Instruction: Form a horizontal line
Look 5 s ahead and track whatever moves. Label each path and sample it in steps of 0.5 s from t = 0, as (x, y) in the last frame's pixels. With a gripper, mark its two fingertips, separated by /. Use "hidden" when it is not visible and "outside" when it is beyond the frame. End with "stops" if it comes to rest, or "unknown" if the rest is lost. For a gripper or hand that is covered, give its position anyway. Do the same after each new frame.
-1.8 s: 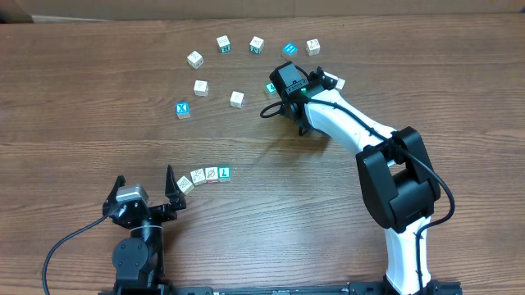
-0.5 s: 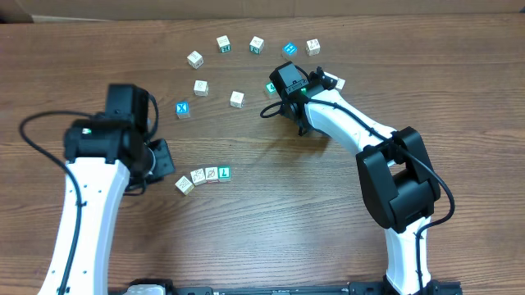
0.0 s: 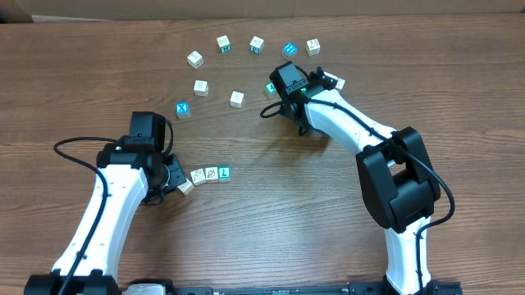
robot's left gripper: (169, 186)/(169, 186) (174, 191)/(174, 191) (175, 188)/(175, 188) (175, 183)/(175, 183) (175, 177)/(176, 177) (175, 173)/(177, 172) (174, 182)/(176, 181) (173, 185)/(173, 185) (184, 193)/(185, 193) (185, 191)/(185, 191) (180, 189)/(181, 189)

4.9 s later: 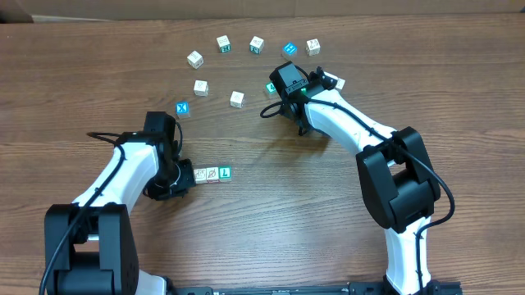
robot's left gripper: (183, 193)/(184, 192) (153, 157)/(182, 147) (149, 142)/(184, 129) (149, 142)/(184, 129) (140, 129)/(177, 116) (121, 131)/(163, 116) (121, 138)/(164, 124) (125, 127)/(170, 123) (122, 153)/(170, 155) (120, 159)/(169, 163) (132, 162)/(177, 163)

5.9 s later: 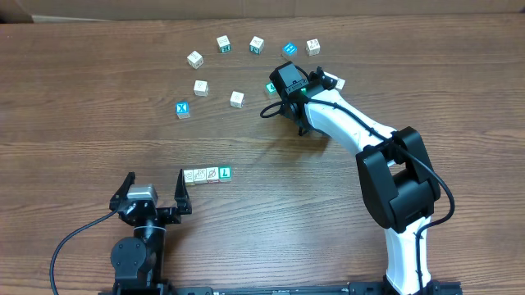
robot's right gripper: (298, 107)/(330, 121) (298, 107)/(330, 121) (298, 107)/(330, 121) (298, 107)/(330, 121) (298, 107)/(330, 121) (298, 107)/(330, 121) (324, 99)/(354, 117) (353, 94)/(380, 115) (360, 74)/(388, 99) (400, 25)/(428, 63) (406, 50)/(438, 88)

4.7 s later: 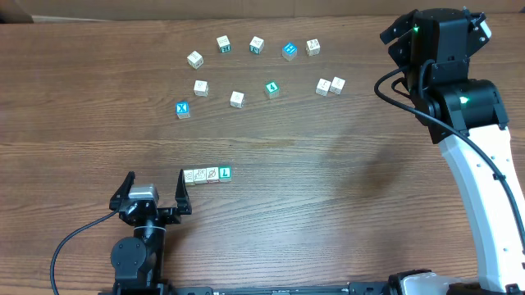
robot's right gripper: (400, 25)/(429, 63) (407, 79)/(438, 115) (391, 134)/(417, 164) (386, 143)/(413, 170) (353, 154)/(387, 160) (344, 158)/(378, 156) (340, 174)/(374, 167) (341, 178)/(375, 170) (342, 181)/(377, 172) (346, 181)/(382, 172) (349, 179)/(387, 169)

